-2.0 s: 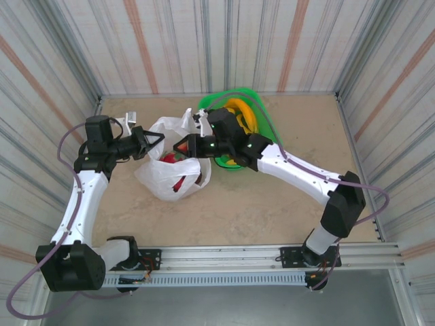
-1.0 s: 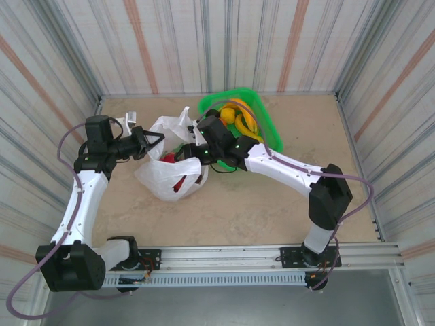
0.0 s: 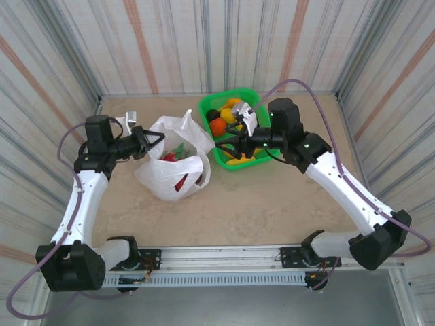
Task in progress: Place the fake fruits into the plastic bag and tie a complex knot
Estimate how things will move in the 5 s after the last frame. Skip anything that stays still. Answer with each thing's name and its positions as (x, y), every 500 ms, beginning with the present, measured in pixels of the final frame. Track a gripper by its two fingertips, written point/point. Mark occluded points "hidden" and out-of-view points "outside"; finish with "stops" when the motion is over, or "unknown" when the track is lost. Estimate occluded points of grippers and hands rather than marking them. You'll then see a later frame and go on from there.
white plastic bag: (177, 159) (177, 159) (177, 159) (177, 160) (179, 162) (182, 161) (184, 158) (184, 158) (184, 158) (186, 153) (192, 151)
robot's left gripper: (164, 136)/(164, 136) (169, 137)/(169, 137) (169, 137)/(169, 137) (165, 135)/(167, 132) (146, 132)/(155, 133) (185, 168)/(195, 183) (218, 177)/(231, 196) (221, 178)/(235, 196) (223, 183)/(232, 194) (211, 166)/(211, 166) (156, 128)/(156, 128)
robot's right gripper: (217, 145)/(225, 131) (203, 130)/(204, 113) (188, 126)/(187, 112) (187, 118)/(187, 118) (194, 106)/(194, 106) (204, 98)/(204, 98) (211, 96)/(211, 96) (212, 96)/(212, 96) (211, 96)/(211, 96) (214, 94)/(214, 94) (221, 74)/(221, 74)

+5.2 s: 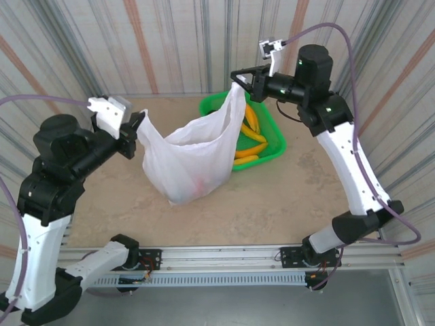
white plastic bag: (194, 153) (213, 158) (219, 159) (217, 159) (217, 156) (225, 155) stops
robot's left gripper: (144, 114)/(144, 114) (159, 104)/(159, 104) (179, 110)/(179, 110) (179, 108)/(179, 108) (177, 107)/(177, 107) (175, 112)/(175, 112) (175, 115)/(175, 115) (175, 115)/(175, 115) (179, 120)/(179, 120) (182, 118)/(181, 123) (163, 115)/(168, 134)
robot's right gripper: (232, 75)/(232, 75) (271, 93)/(271, 93) (265, 97)/(266, 97) (267, 110)/(276, 99) (259, 103)/(261, 98) (269, 87)/(271, 84) (275, 100)/(286, 83) (212, 140)/(217, 121) (186, 135)/(191, 121) (178, 130)/(178, 129) (180, 126)/(180, 125)

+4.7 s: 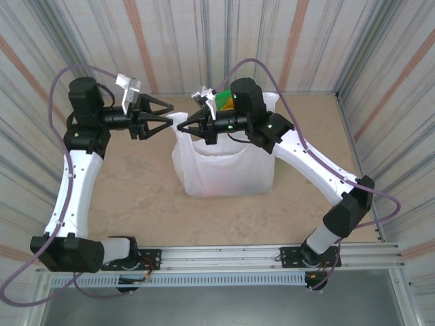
robot's left gripper: (173, 109)/(172, 122) (159, 122)/(168, 140) (173, 134)/(182, 151) (189, 133)/(194, 147) (190, 124)/(195, 139) (192, 124)/(194, 133) (195, 133)/(195, 133) (196, 134)/(196, 134) (194, 121)/(195, 131) (195, 123)/(195, 124) (200, 140)/(201, 142)
robot's right gripper: (179, 128)/(179, 128) (183, 121)/(183, 121) (186, 121)/(186, 121) (186, 121)/(186, 121) (186, 123)/(186, 123) (186, 122)/(186, 122) (185, 112)/(187, 106) (182, 112)/(183, 108) (182, 111)/(182, 111) (183, 110)/(183, 110) (184, 104)/(184, 104)

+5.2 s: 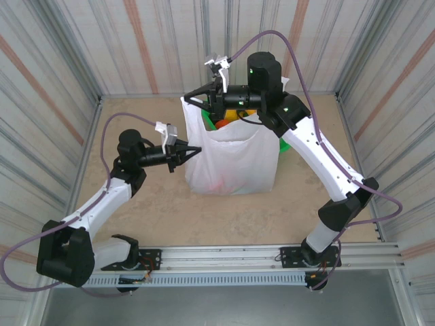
white plastic bag: (232, 151) (231, 151) (230, 149) (230, 149) (229, 149) (226, 150) (225, 156) (224, 159) (224, 161) stops
robot's left gripper: (200, 148)/(201, 150) (200, 150)/(200, 150) (196, 148)/(196, 148) (195, 147)/(195, 147) (195, 147)/(195, 147) (171, 137)/(177, 146) (190, 148)/(194, 164) (241, 94)/(251, 107) (241, 87)/(252, 97) (251, 92)/(252, 94) (247, 90)/(247, 90)
robot's right gripper: (186, 99)/(186, 99) (192, 91)/(195, 85) (275, 73)/(286, 63) (272, 91)/(278, 86) (256, 105)/(258, 101) (255, 105)/(255, 105) (251, 110)/(251, 110) (249, 118)/(249, 118) (247, 123)/(247, 122) (246, 124)/(246, 124) (248, 134)/(249, 125)

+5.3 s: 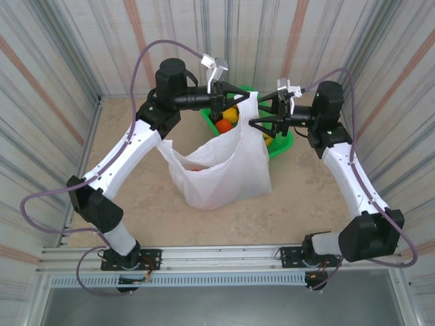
white plastic bag: (222, 163) (220, 163) (220, 163) (224, 162) (226, 159) (227, 157) (228, 157) (228, 159) (227, 164) (226, 169) (228, 173)
robot's left gripper: (247, 95)/(247, 95) (243, 93)/(243, 93) (240, 92)/(240, 92) (192, 73)/(198, 84) (140, 132)/(159, 147) (174, 145)/(186, 157) (189, 137)/(196, 148) (193, 140)/(193, 140) (187, 147)/(187, 147) (191, 157)/(191, 157) (208, 169)/(208, 169)
robot's right gripper: (249, 123)/(251, 105) (234, 121)/(234, 120) (234, 137)/(234, 137) (241, 134)/(241, 134) (250, 126)/(250, 126) (250, 125)/(250, 125) (251, 125)/(251, 125) (251, 126)/(251, 126) (252, 137)/(252, 137) (251, 148)/(251, 148) (242, 155)/(242, 155)

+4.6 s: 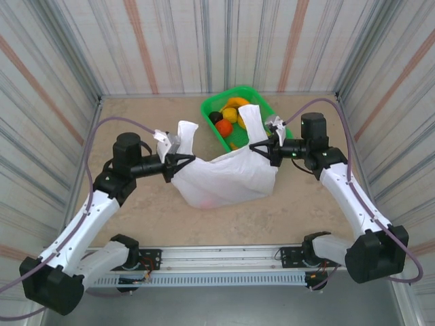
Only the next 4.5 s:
robot's left gripper: (194, 158)/(194, 158) (212, 171)/(212, 171) (223, 170)/(223, 170) (225, 168)/(225, 168) (221, 166)/(221, 166) (218, 164)/(218, 164) (215, 161)/(216, 164) (199, 142)/(204, 158) (167, 116)/(176, 123) (192, 116)/(200, 119)
robot's right gripper: (250, 147)/(250, 147) (241, 156)/(241, 156) (237, 159)/(237, 159) (234, 162)/(235, 155) (231, 160)/(232, 151) (226, 154)/(226, 148) (223, 151)/(223, 151) stops

